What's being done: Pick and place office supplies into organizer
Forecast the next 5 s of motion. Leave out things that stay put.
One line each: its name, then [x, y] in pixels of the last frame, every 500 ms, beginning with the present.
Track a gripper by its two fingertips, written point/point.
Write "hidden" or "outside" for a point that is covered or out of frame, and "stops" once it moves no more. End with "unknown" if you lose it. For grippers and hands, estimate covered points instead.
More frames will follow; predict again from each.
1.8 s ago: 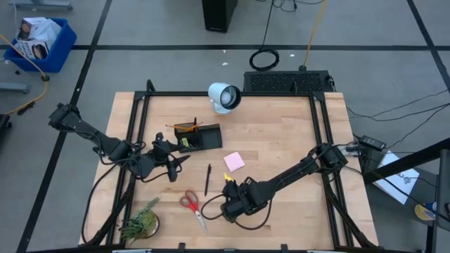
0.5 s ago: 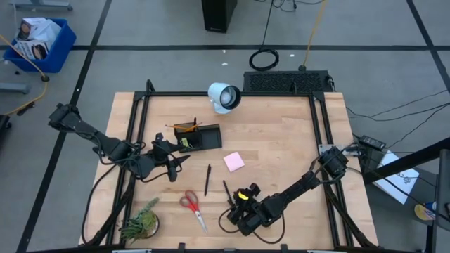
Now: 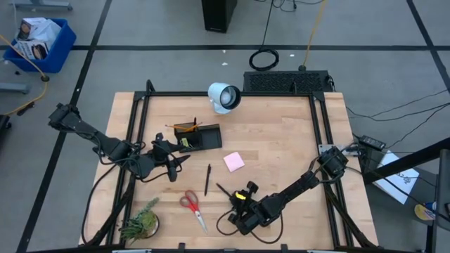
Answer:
black pen: [228, 194] [226, 195] [227, 190] [220, 186] [214, 179] [209, 172] [203, 168] [201, 166] [199, 161] [190, 144] [183, 129]
robot's left gripper: [187, 147]/[191, 155] [188, 148]/[191, 156] [188, 148]/[191, 156] [189, 147]/[192, 154] [193, 152]/[195, 159] [199, 155]/[201, 163] [199, 158]/[201, 165] [200, 163]/[201, 164] [200, 161]/[200, 163] [188, 142]/[189, 143] [177, 123]/[178, 124]
robot's right gripper: [238, 198]/[240, 194] [237, 194]/[238, 193] [230, 193]/[231, 192] [224, 189]/[224, 187] [221, 184]/[221, 183] [212, 174]/[212, 173] [209, 170]/[209, 168] [207, 170]/[207, 169] [208, 189]/[209, 183] [224, 204]/[226, 198] [226, 200]/[228, 194]

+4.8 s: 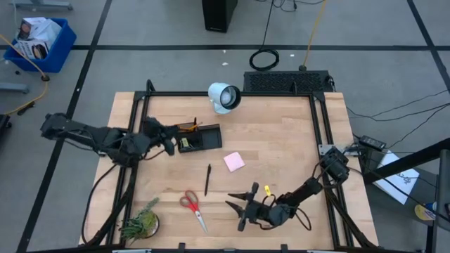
robot's left gripper: [180, 127]/[180, 128] [175, 119]/[176, 120] [182, 120]/[184, 120] [187, 125]/[190, 127] [185, 122]/[191, 127] [188, 129]/[193, 135] [191, 142]/[195, 149] [192, 150]/[196, 158] [190, 153]/[194, 161] [190, 160]/[193, 168] [189, 162]/[192, 170]
robot's right gripper: [226, 201]/[229, 195] [226, 199]/[228, 194] [225, 199]/[227, 193] [225, 199]/[227, 193] [225, 198]/[227, 193] [231, 190]/[233, 186] [244, 182]/[244, 177] [244, 172]/[243, 166] [243, 169]/[241, 164] [240, 168]/[238, 164] [233, 159]/[233, 159]

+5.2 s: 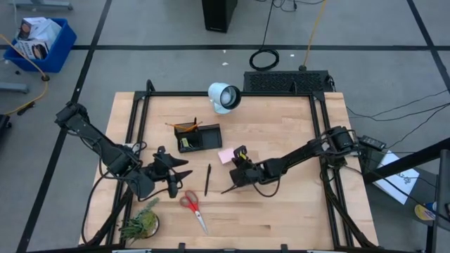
pink sticky note pad: [228, 155] [219, 149] [211, 143] [211, 137] [210, 136] [210, 139] stops
robot's left gripper: [190, 162]/[193, 171] [190, 162]/[193, 171] [190, 163]/[193, 171] [189, 165]/[192, 173] [189, 165]/[192, 173] [189, 167]/[192, 176] [189, 167]/[192, 176] [192, 171]/[194, 181] [193, 175]/[194, 185] stops
robot's right gripper: [232, 159]/[232, 159] [224, 157]/[224, 157] [218, 146]/[218, 146] [215, 141]/[215, 141] [213, 139]/[213, 139] [214, 141]/[213, 138] [211, 150]/[211, 145] [210, 176]/[212, 169] [226, 205]/[225, 197] [262, 182]/[261, 175] [280, 164]/[279, 157]

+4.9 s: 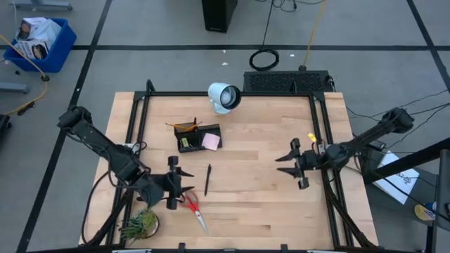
red-handled scissors: [194, 209] [194, 209] [194, 209] [194, 209] [194, 209] [194, 209] [194, 209] [195, 208] [195, 208] [196, 207] [202, 202]
robot's left gripper: [195, 176]/[195, 186] [191, 174]/[189, 183] [191, 183]/[187, 192] [194, 190]/[191, 199] [194, 192]/[191, 201] [202, 193]/[199, 202] [194, 199]/[189, 207] [190, 196]/[184, 203] [192, 195]/[187, 202] [193, 196]/[189, 202] [195, 195]/[194, 196]
robot's right gripper: [277, 168]/[275, 161] [289, 142]/[290, 136] stops

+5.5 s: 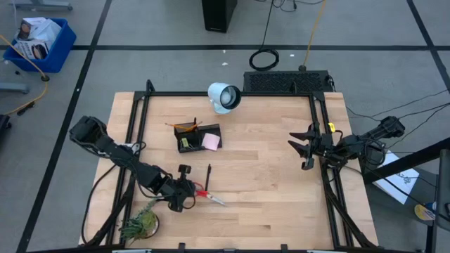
red-handled scissors: [203, 194] [200, 189] [189, 168] [181, 147] [181, 131] [182, 127] [175, 124] [169, 133] [165, 131] [169, 131] [171, 131]
robot's left gripper: [195, 189]/[195, 190] [190, 185]/[190, 185] [177, 169]/[177, 170] [167, 142]/[167, 144] [164, 130]/[164, 132] [164, 125]/[165, 127] [161, 121]/[162, 123] [157, 137]/[158, 138] [150, 135]/[151, 136] [155, 137]/[156, 137] [157, 134]/[158, 135]

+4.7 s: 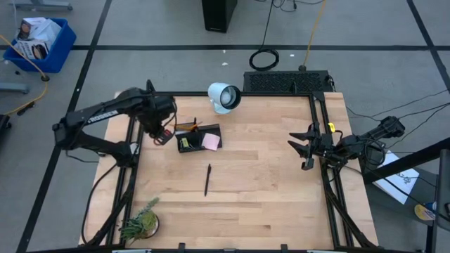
robot's left gripper: [156, 136]/[157, 137] [157, 133]/[158, 134] [160, 131]/[161, 132] [162, 133]/[163, 134] [161, 131]/[164, 134] [160, 136]/[164, 139] [171, 128]/[174, 133] [173, 148]/[173, 148] [172, 154]/[172, 154] [169, 152]/[169, 152] [169, 146]/[169, 146]

